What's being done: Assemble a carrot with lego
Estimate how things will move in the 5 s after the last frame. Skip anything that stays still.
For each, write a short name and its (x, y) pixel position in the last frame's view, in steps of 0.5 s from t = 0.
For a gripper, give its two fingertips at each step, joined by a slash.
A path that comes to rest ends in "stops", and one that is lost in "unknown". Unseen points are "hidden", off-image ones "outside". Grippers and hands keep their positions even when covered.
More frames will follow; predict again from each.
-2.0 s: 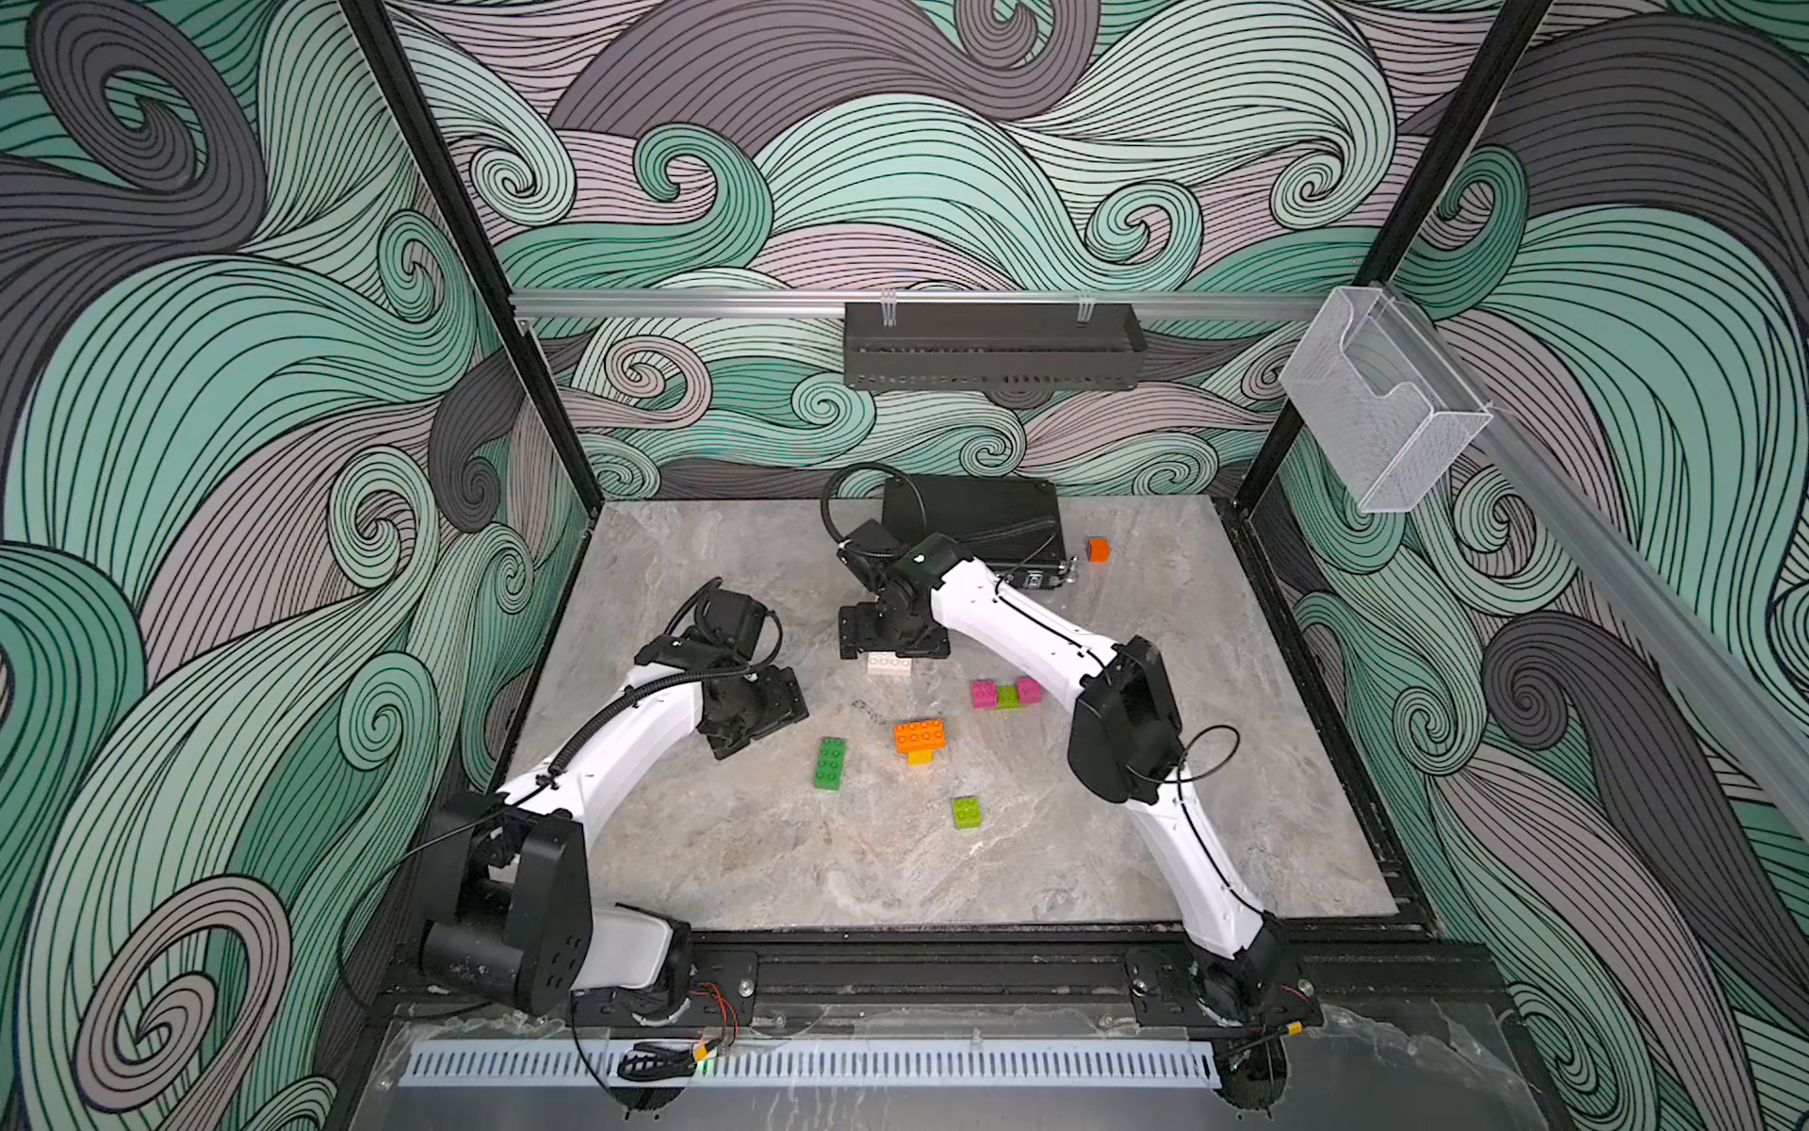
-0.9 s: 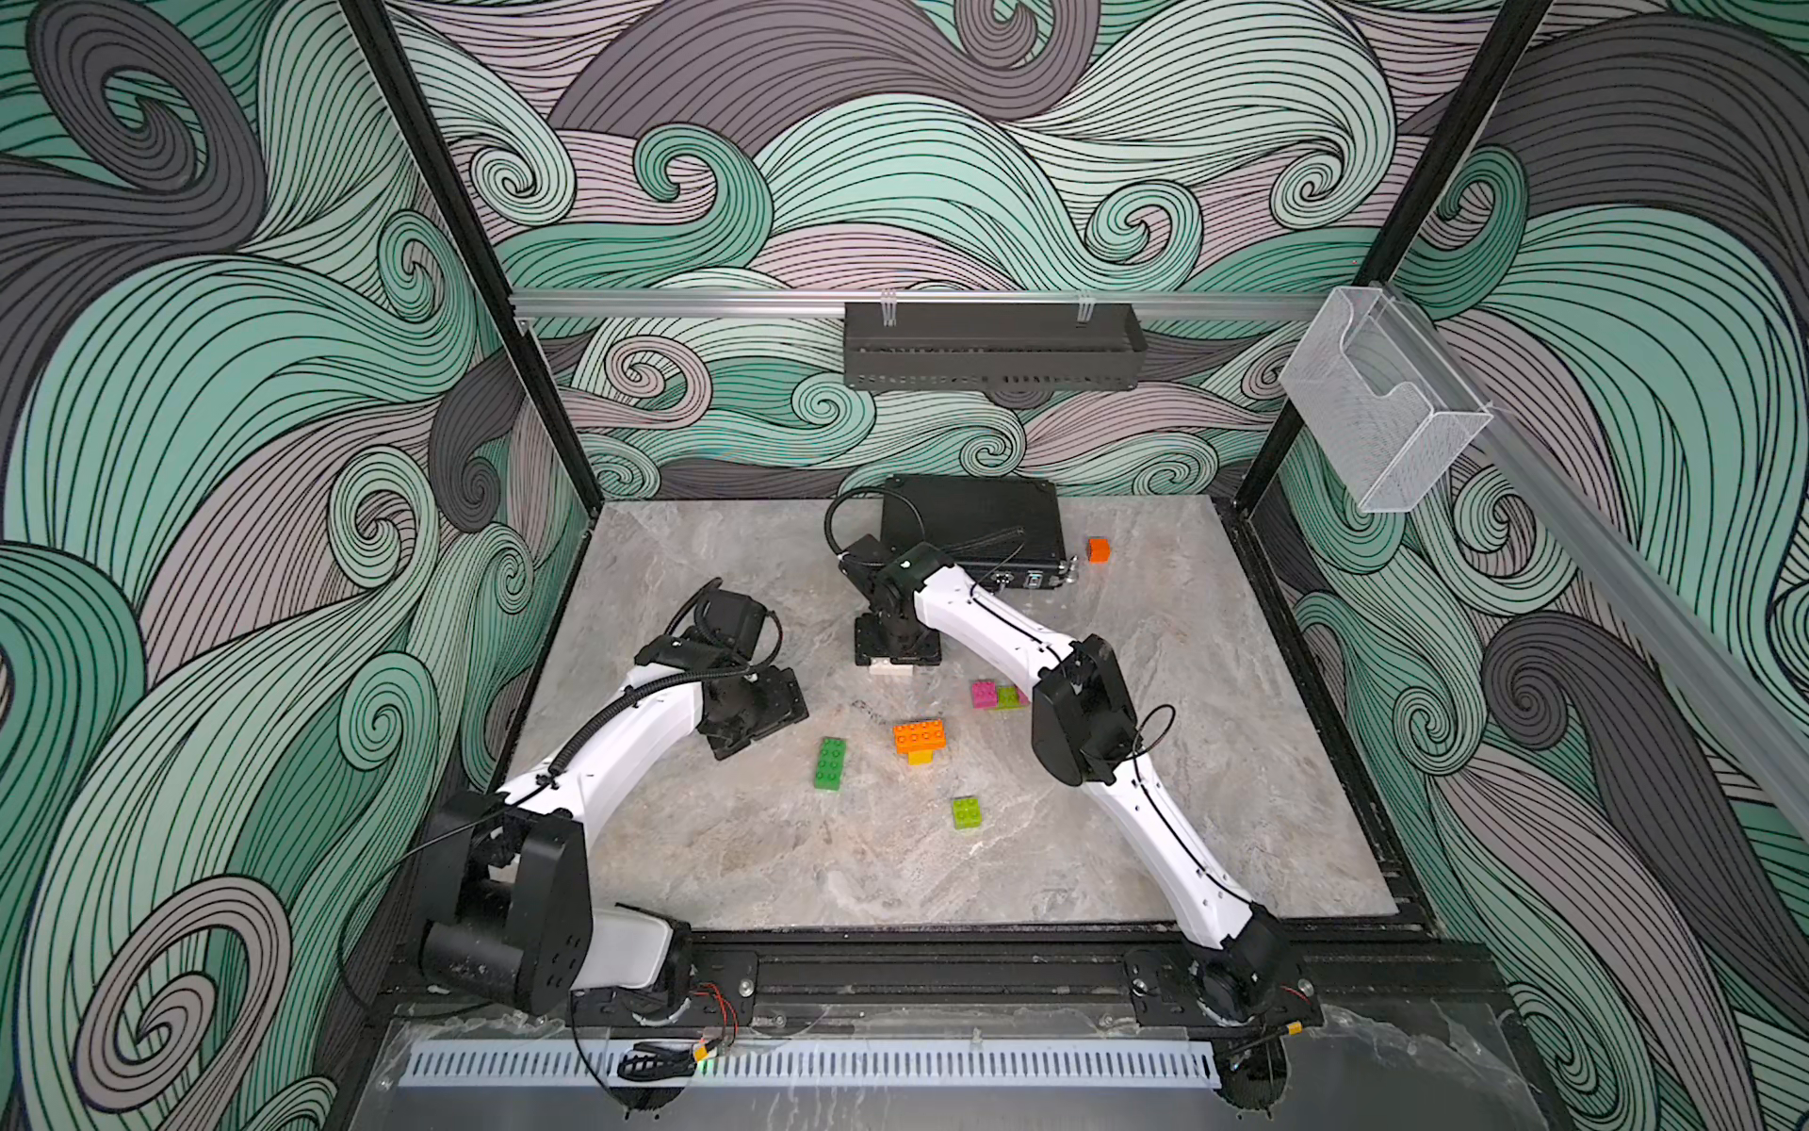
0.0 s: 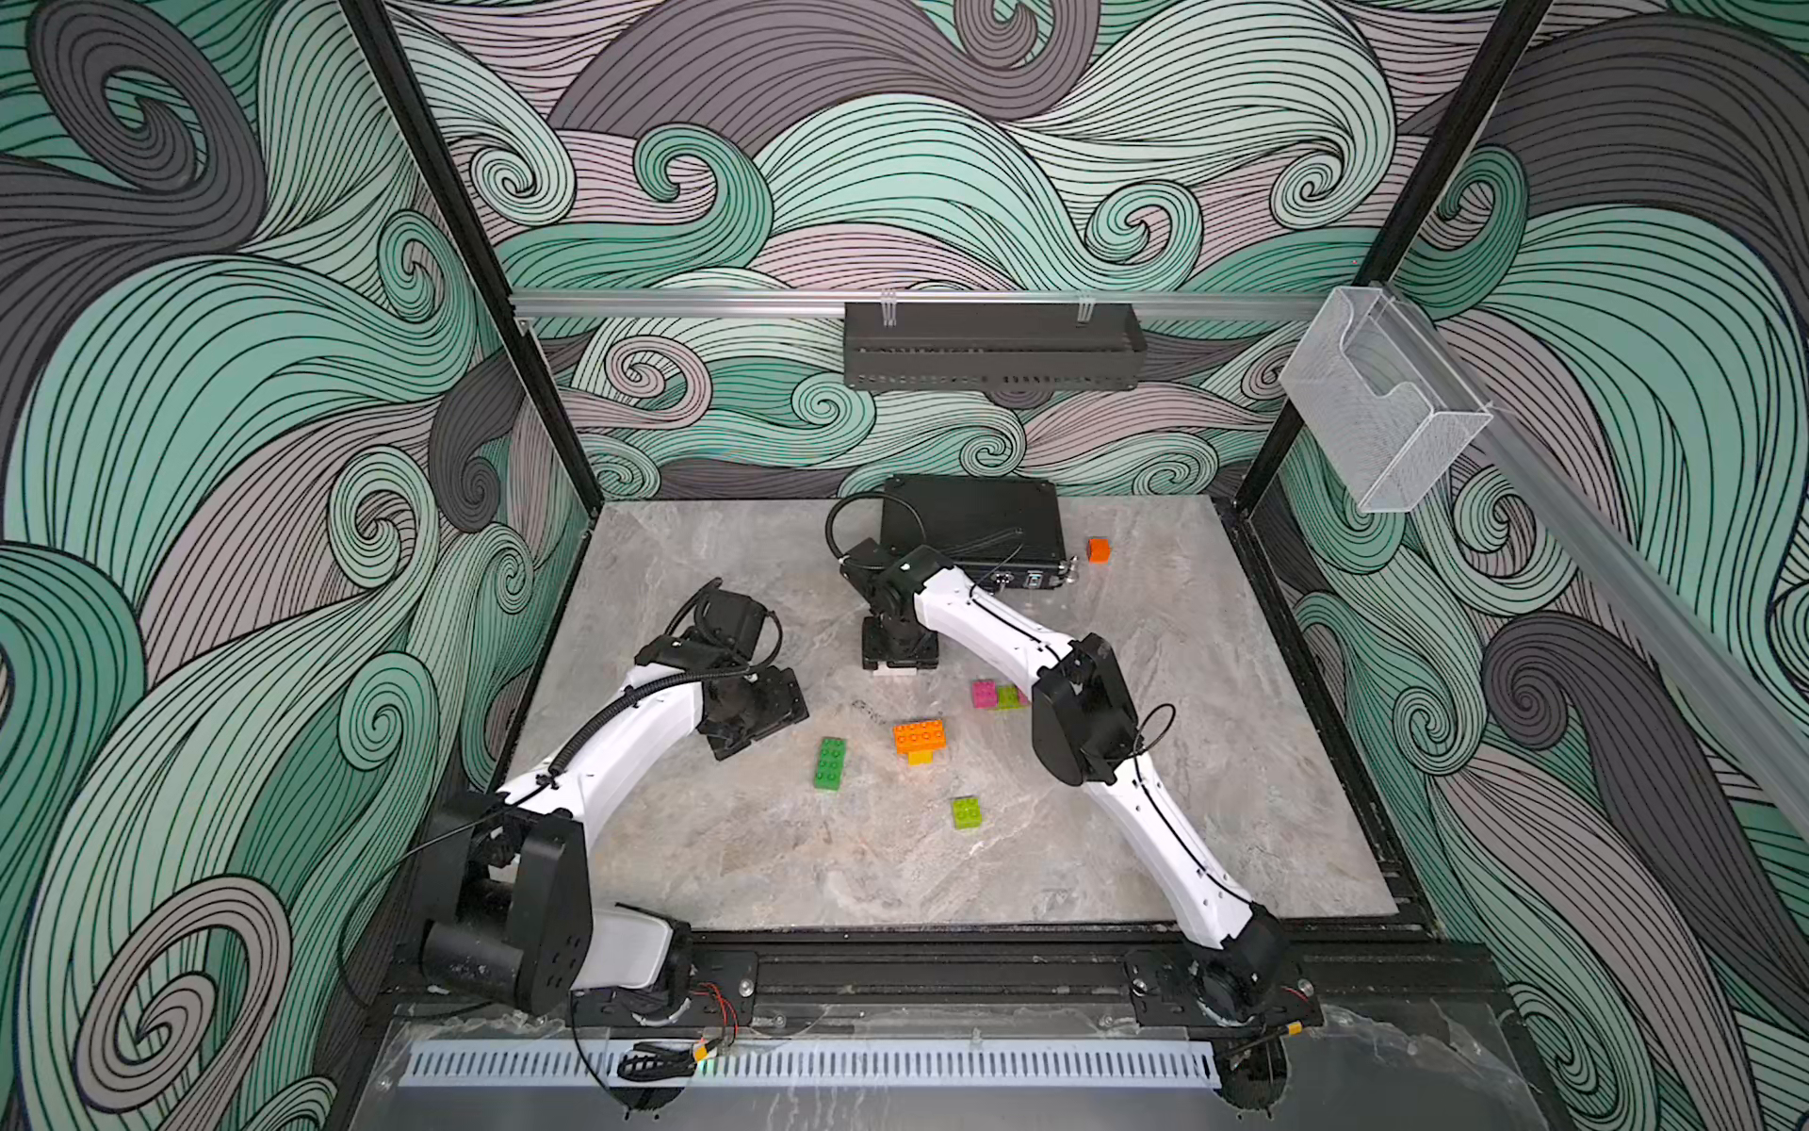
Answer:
white lego brick: (896, 664) (944, 667) (924, 732) stops
robot's right gripper: (878, 662)/(917, 662) (908, 668)/(953, 667) (899, 731)/(943, 726) stops

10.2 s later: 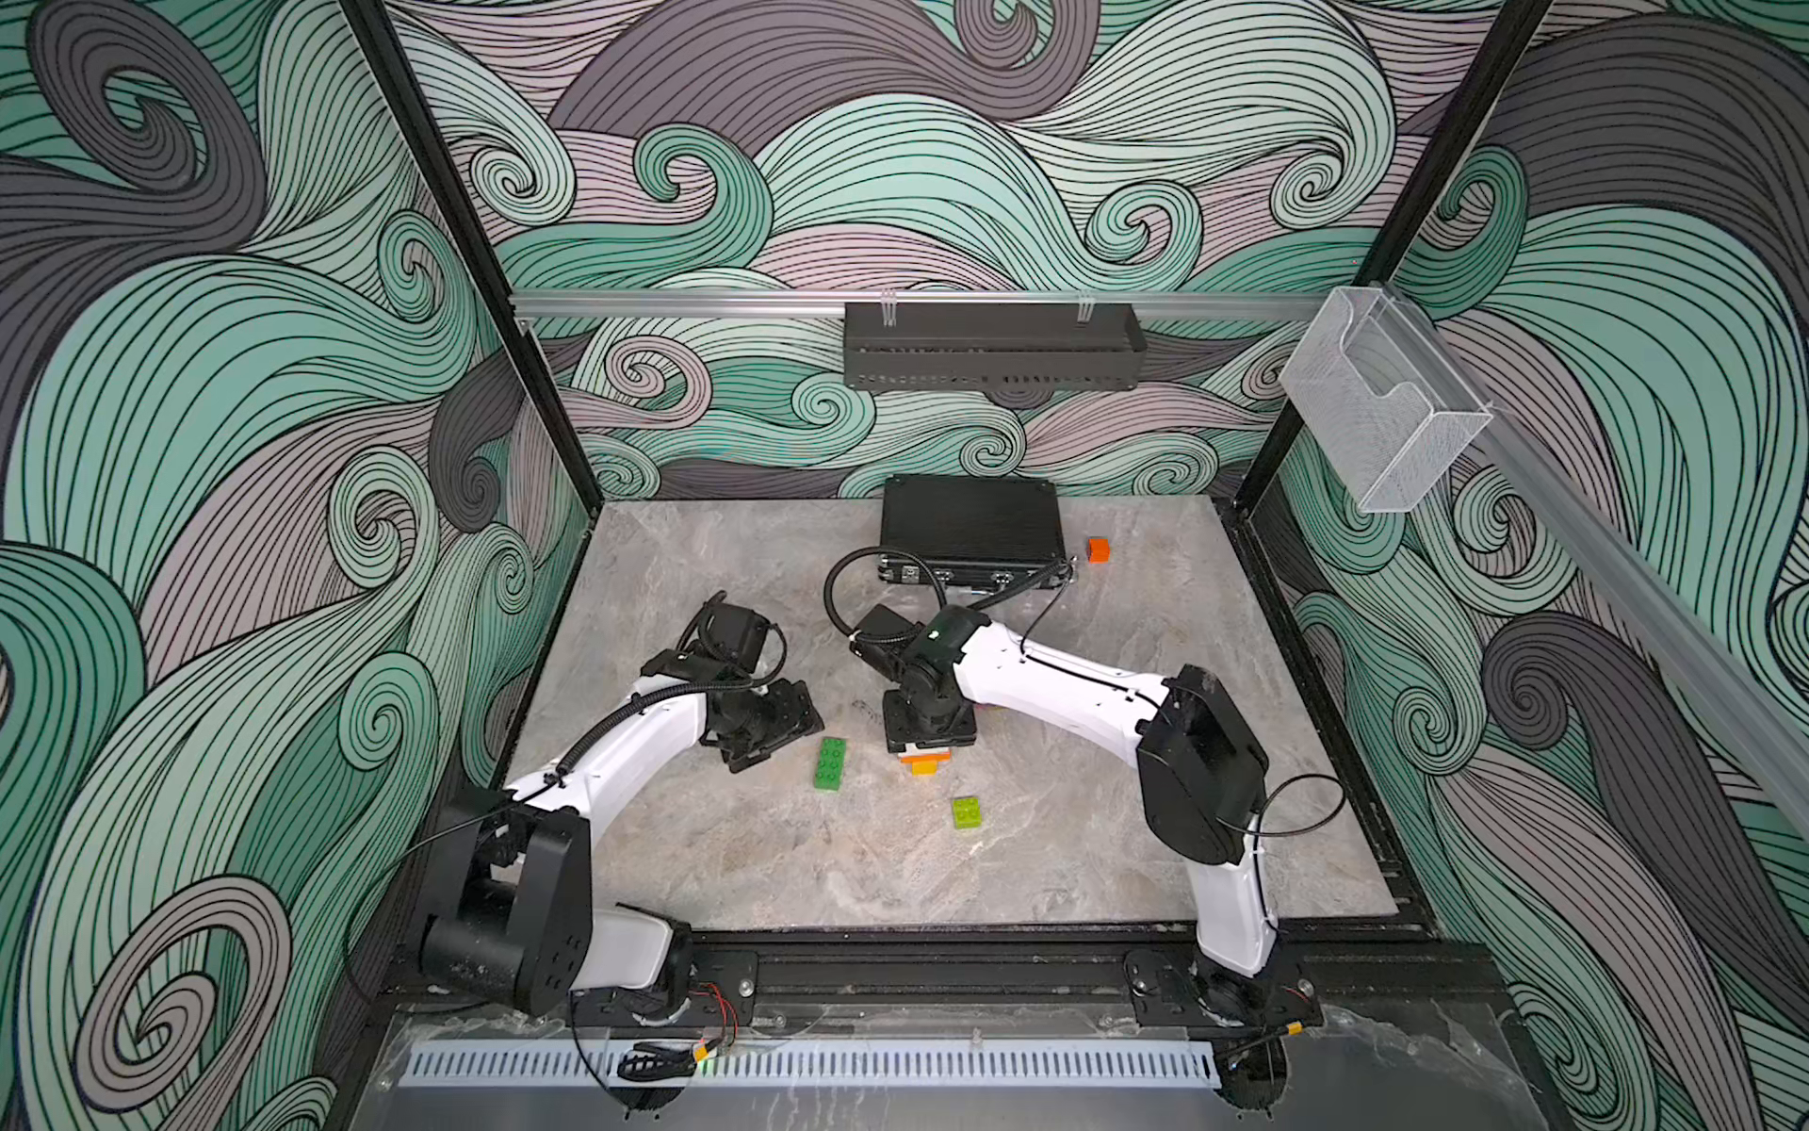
robot's left gripper: (772, 754)/(822, 727) (772, 754)/(822, 727) (772, 754)/(822, 727) (772, 754)/(822, 727) (772, 754)/(822, 727) (772, 754)/(822, 727) (772, 754)/(822, 727) (773, 753)/(822, 726) (781, 764)/(814, 749) (811, 754)/(844, 746) (794, 755)/(850, 741)
robot's right gripper: (901, 744)/(946, 739) (902, 743)/(947, 738) (904, 744)/(949, 741) (909, 745)/(953, 743) (906, 746)/(951, 745) (906, 748)/(951, 746) (905, 748)/(952, 745) (892, 744)/(956, 738) (906, 690)/(977, 691) (941, 692)/(1012, 695) (955, 688)/(1027, 693)

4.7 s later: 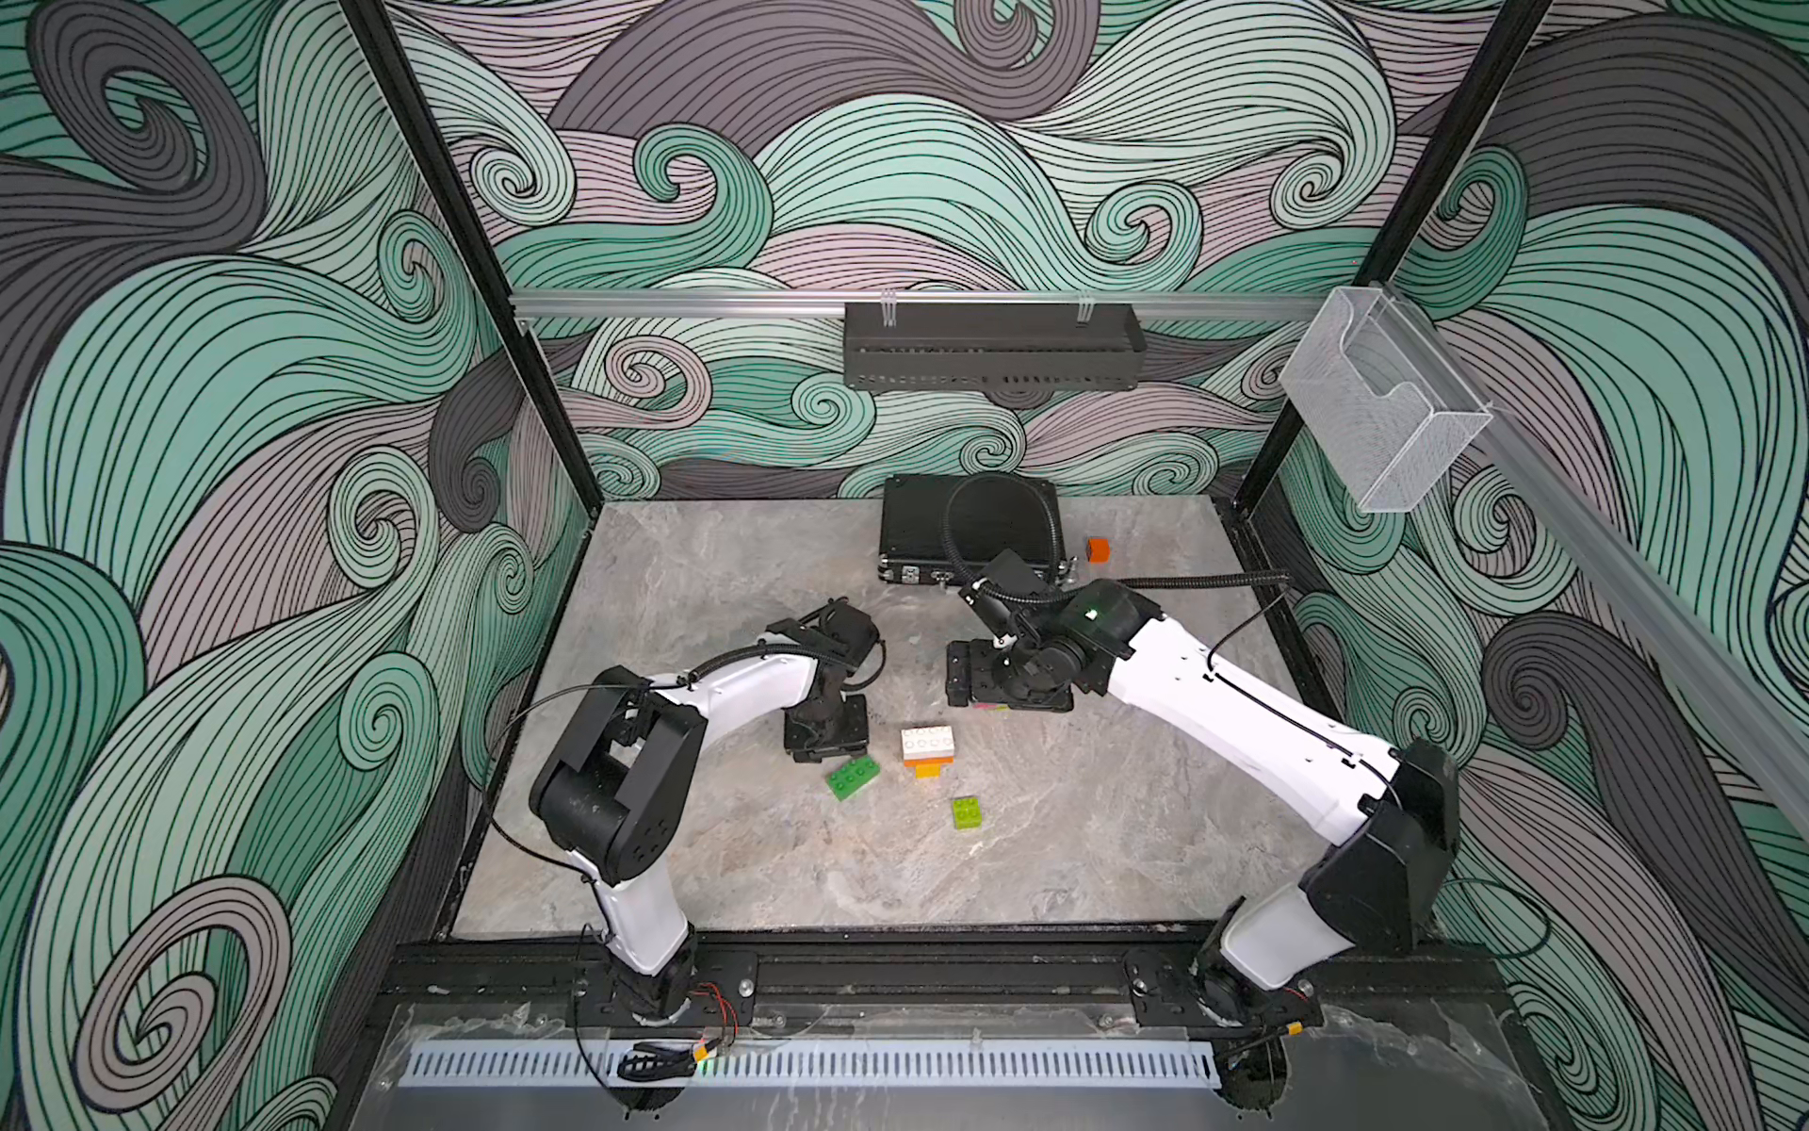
long dark green lego brick: (854, 775) (854, 775) (854, 775) (854, 775) (853, 775) (851, 775) (849, 775) hidden (896, 713) (919, 726) (927, 735)
robot's left gripper: (820, 758)/(855, 754) (806, 774)/(860, 757) (818, 792)/(874, 770) (822, 785)/(877, 760) (827, 790)/(880, 760) (831, 794)/(880, 762) (837, 783)/(872, 760) (806, 761)/(848, 744) (862, 706)/(908, 698) (907, 727)/(953, 724) (904, 736)/(950, 732)
robot's right gripper: (950, 687)/(1022, 692) (955, 687)/(1028, 692) (967, 682)/(1042, 690) (970, 682)/(1045, 691) (973, 682)/(1048, 692) (973, 685)/(1048, 694) (972, 683)/(1047, 693) (976, 691)/(1051, 701) (1009, 724)/(1082, 741) (1021, 735)/(1087, 761) (1018, 729)/(1082, 756)

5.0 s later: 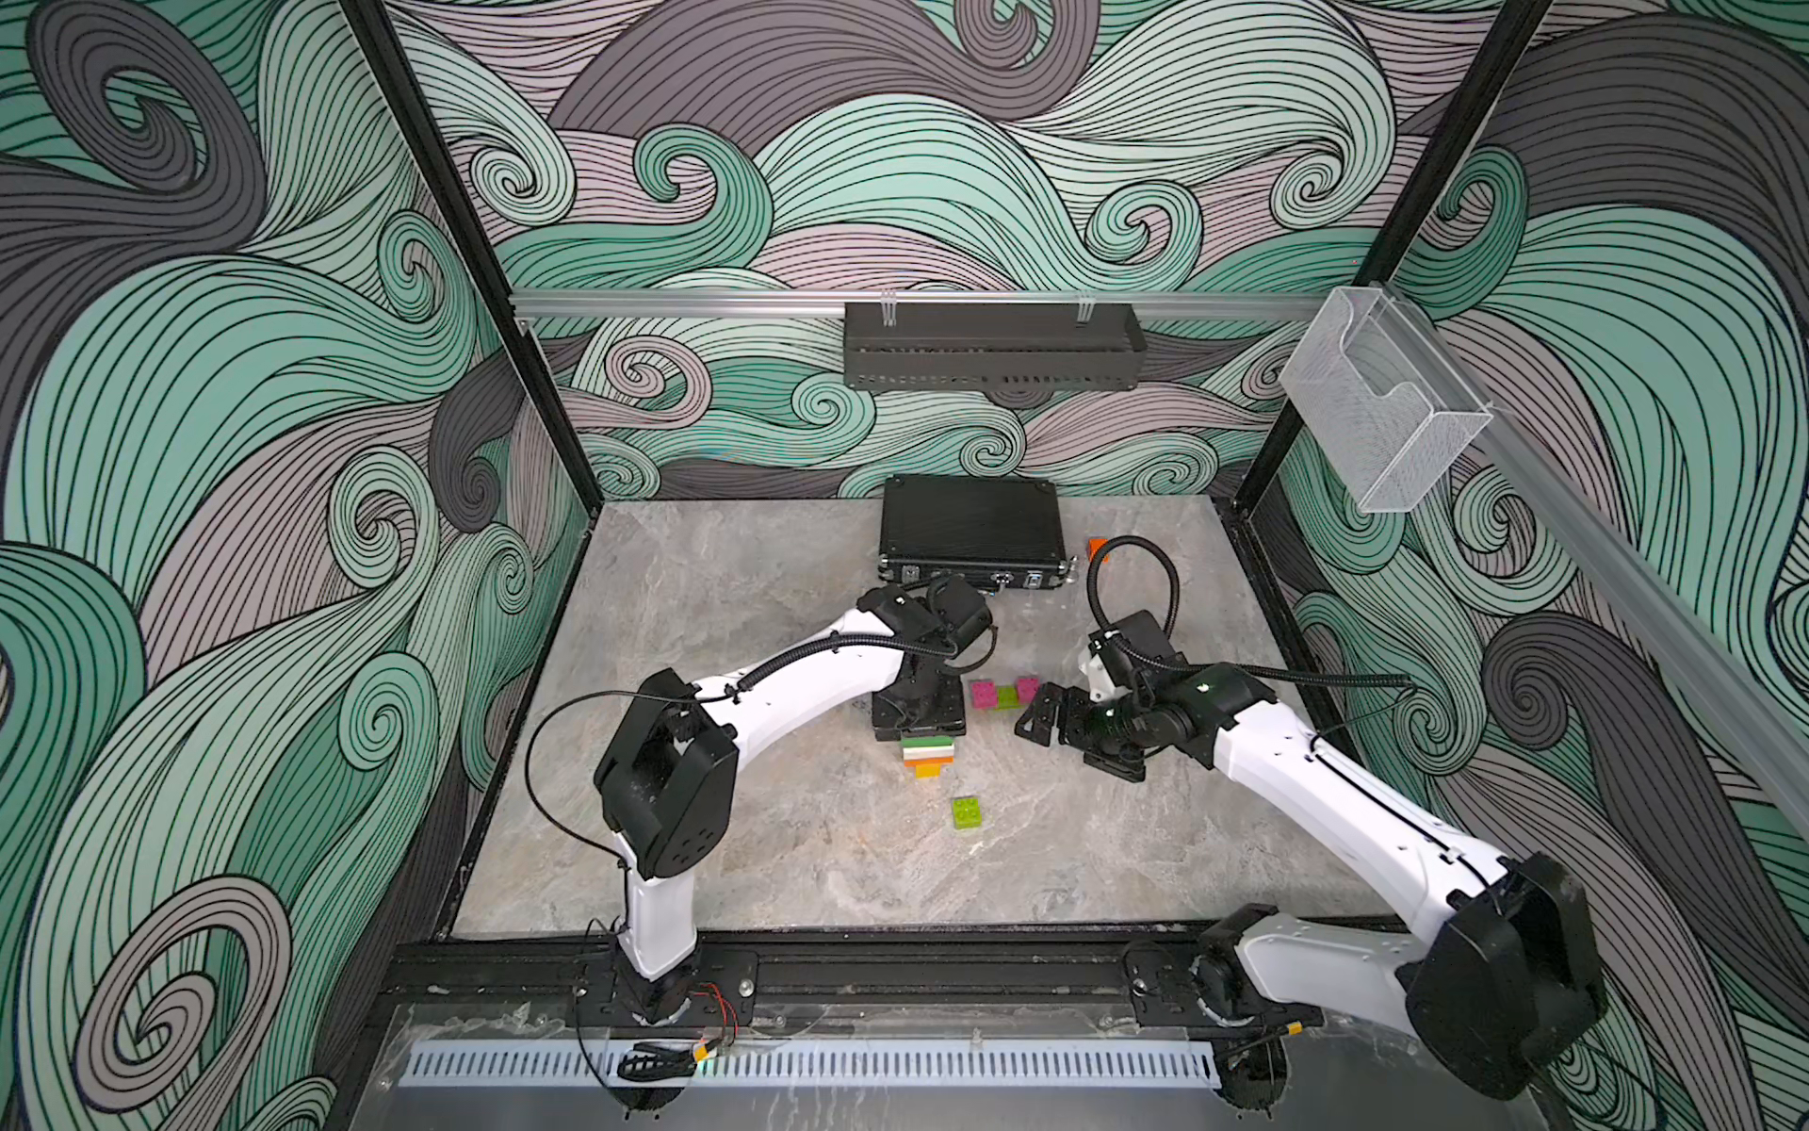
robot's left gripper: (904, 737)/(950, 733) (903, 740)/(948, 736) (905, 741)/(950, 735) (907, 742)/(952, 736) (904, 741)/(949, 737) (904, 745)/(949, 737) (904, 743)/(948, 736) (894, 746)/(952, 738) (881, 723)/(954, 714) (783, 713)/(848, 690) (753, 744)/(810, 715)
robot's right gripper: (1018, 729)/(1082, 756) (1019, 728)/(1083, 756) (1020, 727)/(1084, 755) (1023, 728)/(1086, 757) (1025, 729)/(1089, 758) (1025, 729)/(1089, 758) (1025, 729)/(1089, 759) (1025, 729)/(1089, 759) (1018, 747)/(1083, 772) (971, 812)/(1032, 807) (948, 810)/(994, 802)

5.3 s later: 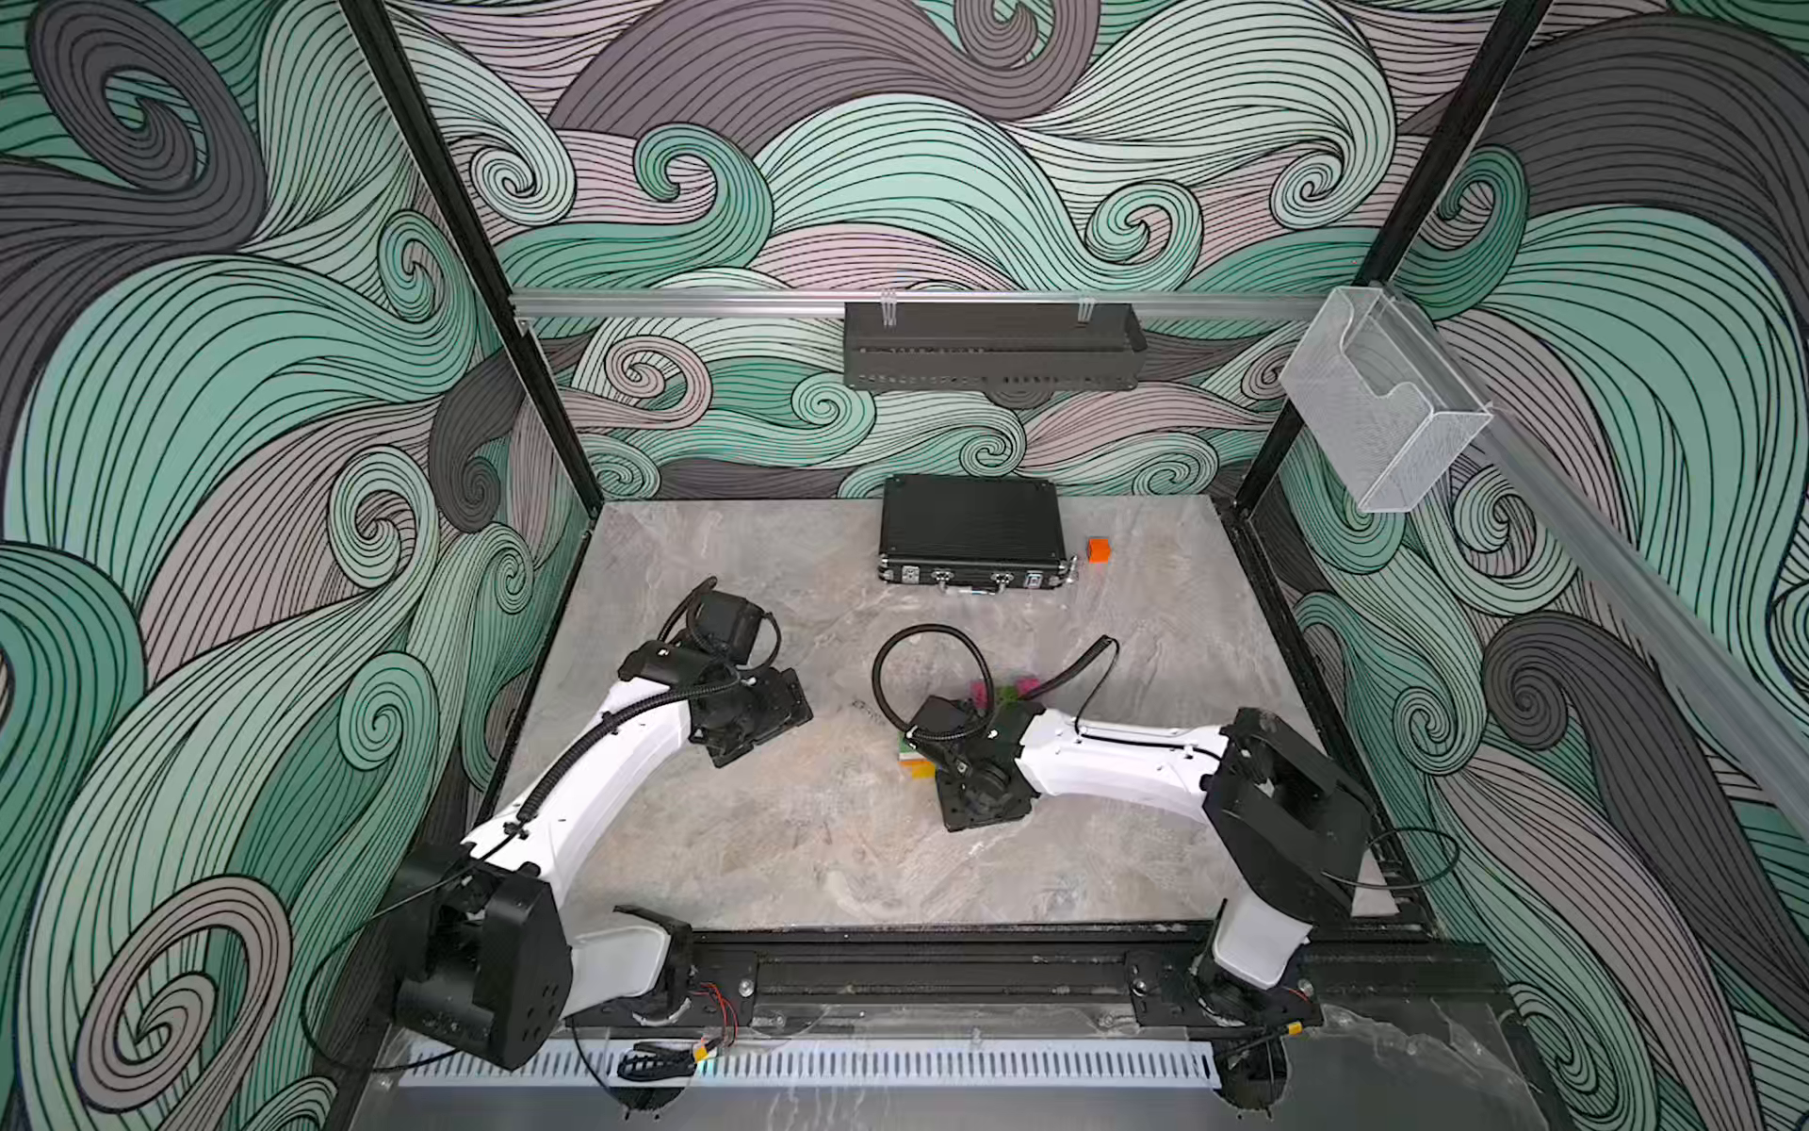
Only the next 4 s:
robot's right gripper: (953, 813)/(989, 807) (961, 812)/(980, 809) (943, 739)/(964, 738) (920, 719)/(940, 719) stops

